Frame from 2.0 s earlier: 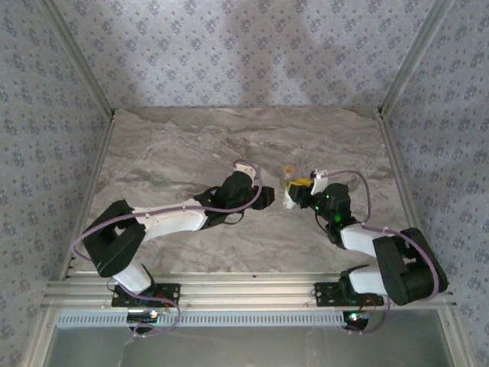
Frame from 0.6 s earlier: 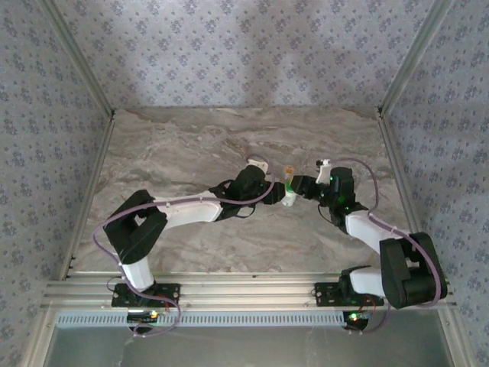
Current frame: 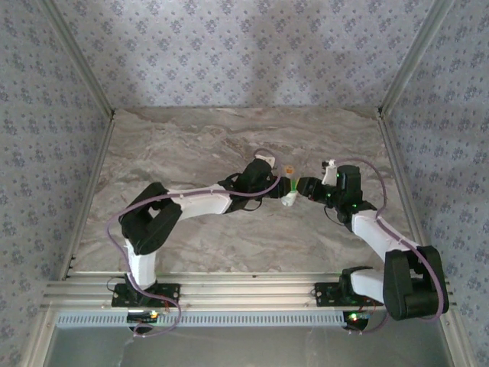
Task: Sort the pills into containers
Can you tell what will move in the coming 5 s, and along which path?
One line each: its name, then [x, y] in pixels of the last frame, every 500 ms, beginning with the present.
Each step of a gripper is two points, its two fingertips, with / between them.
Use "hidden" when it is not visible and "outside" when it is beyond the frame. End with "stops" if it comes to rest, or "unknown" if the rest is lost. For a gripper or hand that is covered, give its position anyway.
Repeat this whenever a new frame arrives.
blue and clear pill organizer: hidden hidden hidden hidden hidden [216, 205] [216, 205] [216, 205] [216, 204] [221, 201] [230, 196]
robot's left gripper: [280, 184]/[289, 184] [283, 183]/[291, 183] [285, 184]/[292, 183] [285, 184]/[291, 183] [285, 183]/[291, 182] [285, 178]/[294, 177] [238, 166]/[248, 166] [173, 201]/[182, 195] [185, 196]/[193, 191] [201, 197]/[208, 193] [212, 199]/[219, 195]
robot's right gripper: [296, 183]/[302, 185] [296, 184]/[301, 186] [296, 184]/[299, 186] [295, 185]/[297, 185] [297, 181]/[301, 182] [304, 174]/[310, 175] [275, 186]/[284, 184] [239, 209]/[248, 203] [232, 221]/[243, 210] [238, 210]/[250, 199] [243, 191]/[256, 185]

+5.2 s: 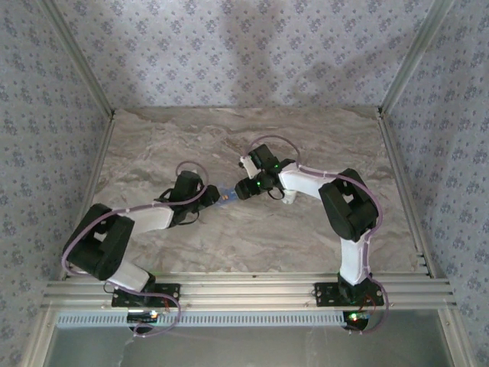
robot's left gripper: [209, 196]/[216, 192] [195, 182]/[203, 178] [204, 182]/[210, 180] [210, 184]/[216, 181] [224, 186]/[229, 184] [227, 194]/[228, 194] [226, 195]/[226, 195] [221, 177]/[224, 177] [204, 178]/[209, 177] [213, 181]/[217, 180] [213, 184]/[219, 182]
robot's right gripper: [240, 192]/[253, 186] [238, 190]/[250, 184] [238, 190]/[250, 184] [239, 189]/[251, 184] [239, 188]/[252, 183] [239, 188]/[252, 183] [240, 187]/[253, 182] [241, 186]/[255, 181] [241, 173]/[255, 169] [240, 181]/[254, 176] [242, 182]/[255, 178]

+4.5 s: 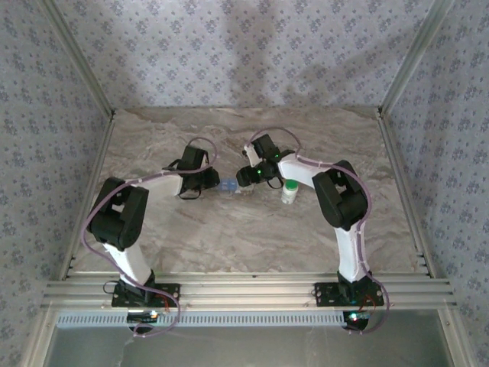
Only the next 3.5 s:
robot's left gripper: [213, 181]/[217, 180] [213, 183]/[218, 182] [172, 174]/[195, 170] [113, 202]/[139, 187] [125, 184]/[151, 176] [137, 179]/[162, 175] stops
robot's right gripper: [240, 181]/[254, 176] [242, 182]/[256, 177] [267, 169]/[291, 160] [339, 183]/[368, 188] [343, 175]/[369, 184] [318, 189]/[343, 187] [325, 172]/[351, 173] [325, 172]/[351, 173]

